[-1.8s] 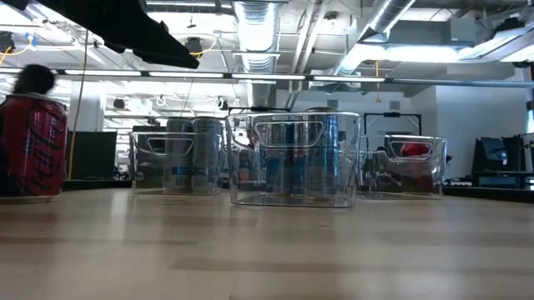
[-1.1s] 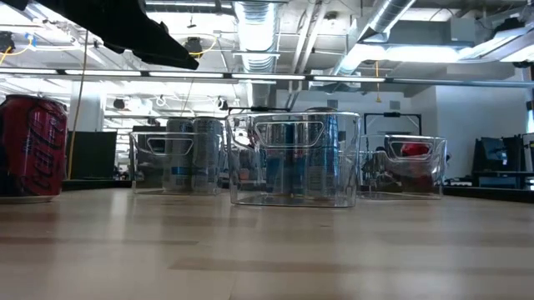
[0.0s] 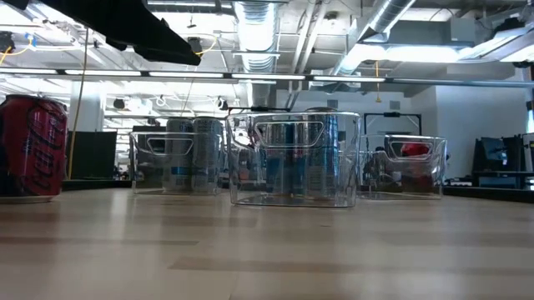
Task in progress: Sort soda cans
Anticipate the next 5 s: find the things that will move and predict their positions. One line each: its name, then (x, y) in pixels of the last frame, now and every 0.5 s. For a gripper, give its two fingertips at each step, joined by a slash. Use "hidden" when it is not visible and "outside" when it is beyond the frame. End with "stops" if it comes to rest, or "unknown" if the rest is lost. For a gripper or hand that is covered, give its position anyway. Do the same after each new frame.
blue and silver Red Bull can: hidden hidden (451, 122) (444, 128) (436, 135) (438, 140) (447, 140) (451, 139) (451, 139) (448, 139) (429, 140)
robot's left gripper: (200, 61)/(192, 51) (200, 62)/(191, 53) (198, 64)/(187, 55) (194, 71)/(183, 63) (195, 71)/(183, 63) (197, 66)/(186, 56) (197, 59)/(183, 48) (196, 58)/(179, 43) (192, 64)/(175, 48) (190, 73)/(175, 58) (205, 96)/(192, 86)
robot's right gripper: outside outside (479, 56)/(478, 74) (444, 94)/(448, 105) (433, 95)/(438, 107) (447, 92)/(451, 104) (495, 81)/(485, 95) outside outside (487, 75)/(488, 92) (434, 98)/(447, 106)

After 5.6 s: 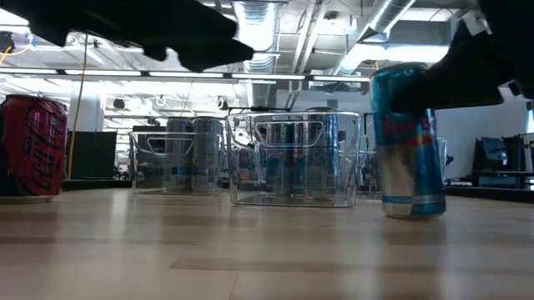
blue and silver Red Bull can: (407, 142) (366, 102) (355, 95) (328, 89) (316, 85) (313, 81) (309, 53) (331, 53) (343, 59) stops
robot's left gripper: (253, 54)/(238, 33) (314, 37)/(298, 1) (323, 47)/(317, 13) (326, 38)/outside (326, 32)/outside (325, 30)/(319, 2) (306, 12)/outside outside outside (324, 23)/outside (335, 22)/outside
robot's right gripper: (393, 110)/(407, 110) (348, 64)/(363, 65) (333, 56)/(350, 59) (309, 50)/(329, 54) (294, 39)/(315, 46) (292, 34)/(314, 43) (297, 6)/(320, 27) outside/(339, 9) (332, 14)/(353, 30) (326, 12)/(349, 29) (325, 13)/(348, 28)

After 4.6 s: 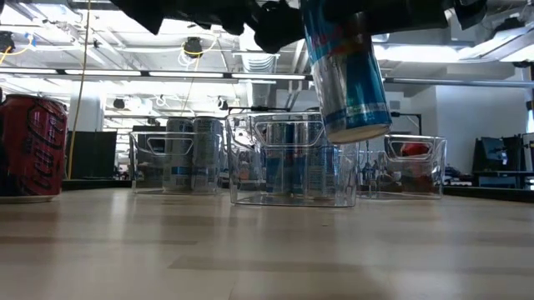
blue and silver Red Bull can: (345, 60) (342, 58) (337, 54) (335, 54) (332, 54) (323, 51) (293, 71) (288, 128) (287, 154) stops
robot's left gripper: (328, 23)/outside (336, 20)/outside (336, 20)/outside (334, 15)/outside (333, 14)/outside (325, 8)/outside (289, 32)/(288, 17) (290, 103)/(293, 96) (291, 122)/(296, 117) (285, 130)/(291, 124) (265, 78)/(266, 63)
robot's right gripper: (326, 13)/(349, 29) (325, 13)/(347, 28) (320, 8)/(343, 24) (318, 10)/(342, 25) (309, 8)/(339, 31) outside/(361, 26) outside/(445, 34) outside/(446, 38) outside/(446, 39) outside/(447, 38) (432, 9)/(456, 44)

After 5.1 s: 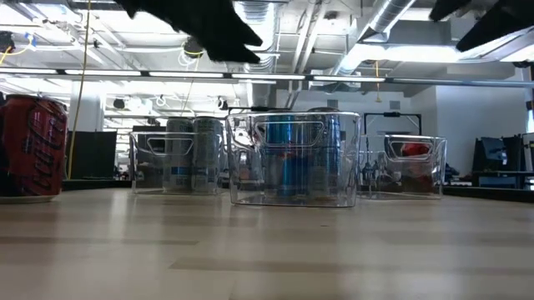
red Coca-Cola can: (415, 167) (415, 167) (415, 167) (415, 167) (415, 167) (415, 167) (415, 153) (391, 124) (364, 129) (355, 154) (351, 163)
robot's left gripper: (261, 65)/(262, 50) (251, 58)/(255, 48) (247, 114)/(250, 113) (240, 87)/(244, 85) (238, 89)/(242, 88) (238, 88)/(243, 87) (236, 91)/(241, 90) (238, 89)/(243, 87) (234, 94)/(241, 89) stops
robot's right gripper: (429, 20)/(456, 48) (398, 52)/(431, 57) (385, 100)/(411, 99) (394, 142)/(419, 140) (401, 144)/(426, 144) (404, 159)/(427, 159) (406, 148)/(426, 148) (392, 98)/(411, 101) (350, 116)/(366, 119) (343, 148)/(360, 147) (341, 152)/(357, 151)

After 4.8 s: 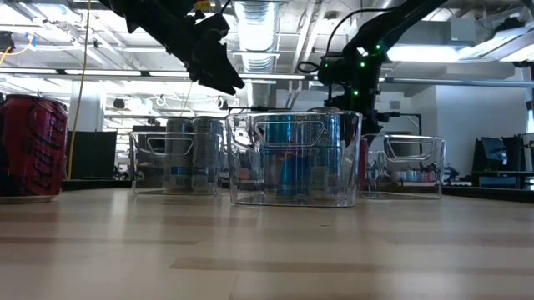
robot's right gripper: (344, 156)/(361, 154) (339, 150)/(357, 149) (339, 103)/(359, 108) (377, 62)/(396, 77) (447, 99)/(470, 109) outside outside outside outside outside outside

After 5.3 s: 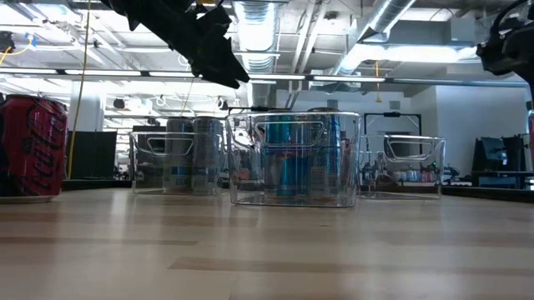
red Coca-Cola can: (532, 148) (532, 150) (472, 95) (380, 53) (377, 79) (369, 123) (372, 148) (386, 161) (401, 173) (399, 179) (400, 179)
robot's left gripper: (238, 87)/(247, 82) (238, 87)/(247, 82) (239, 85)/(249, 80) (239, 85)/(249, 80) (239, 86)/(248, 81) (238, 87)/(246, 83) (233, 94)/(240, 91) stops
robot's right gripper: outside outside (450, 79)/(467, 95) (368, 37)/(384, 52) (368, 62)/(387, 69) (355, 118)/(373, 118) (356, 148)/(373, 148) (349, 146)/(367, 149) (346, 143)/(365, 146) (369, 118)/(389, 123) (379, 149)/(397, 145)

